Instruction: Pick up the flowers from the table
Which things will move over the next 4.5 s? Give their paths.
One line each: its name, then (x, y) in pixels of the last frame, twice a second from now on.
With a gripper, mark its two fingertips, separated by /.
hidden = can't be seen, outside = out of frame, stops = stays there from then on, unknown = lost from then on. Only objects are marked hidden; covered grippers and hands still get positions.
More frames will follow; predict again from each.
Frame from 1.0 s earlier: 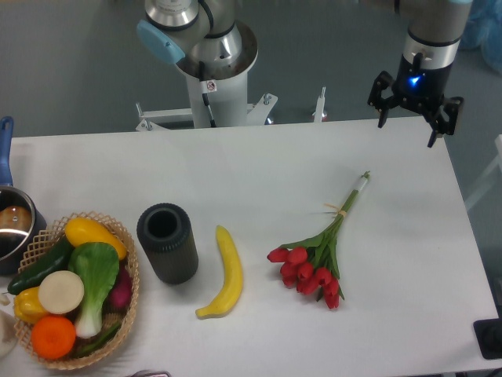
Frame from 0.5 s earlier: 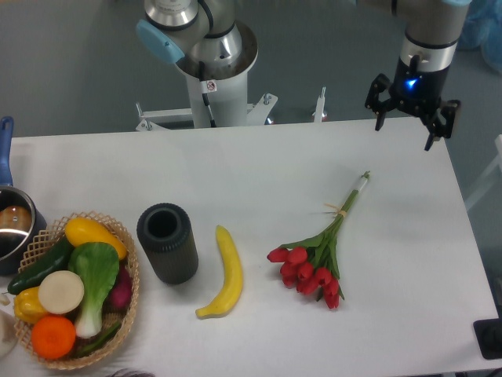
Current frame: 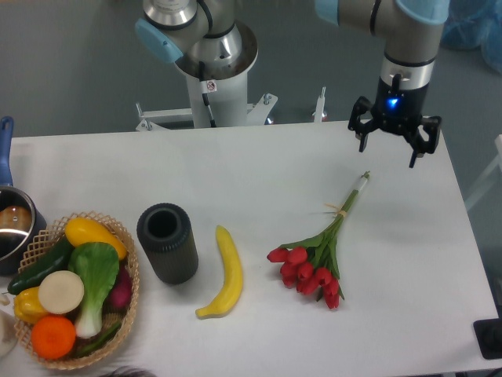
red tulip bouquet: (321, 250) (321, 250) (321, 250) (321, 250) (321, 250) (321, 250) (321, 250) (323, 251) (327, 250) (332, 247)
gripper: (410, 165)/(364, 151) (399, 179)/(355, 165) (381, 208)/(342, 189) (358, 226)/(321, 205) (350, 236)/(315, 214) (349, 242)/(315, 221) (343, 247)/(313, 227) (335, 246)/(321, 237) (332, 244)/(325, 239) (344, 239)/(335, 235)

